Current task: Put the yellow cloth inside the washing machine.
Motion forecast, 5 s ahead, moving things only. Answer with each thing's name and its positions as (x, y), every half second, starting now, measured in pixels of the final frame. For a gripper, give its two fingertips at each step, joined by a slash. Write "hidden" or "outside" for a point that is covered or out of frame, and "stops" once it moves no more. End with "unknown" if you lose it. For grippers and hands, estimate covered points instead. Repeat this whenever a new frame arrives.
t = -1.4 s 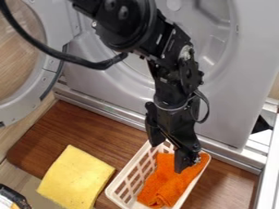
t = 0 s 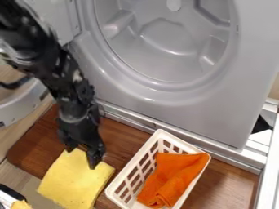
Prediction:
yellow cloth: (76, 178) (76, 181) (76, 183) (78, 186) (89, 169) (129, 112) (145, 87) (154, 71) (158, 70) (160, 70) (162, 72)
black robot gripper: (69, 152)/(92, 169) (76, 160)/(95, 173) (83, 168)/(98, 178) (83, 166)/(93, 173) (95, 143)/(104, 151) (133, 87)/(142, 95) (148, 68)/(157, 75) (158, 57)/(166, 64) (159, 55)/(172, 64) (158, 48)/(178, 58) (159, 42)/(179, 55)

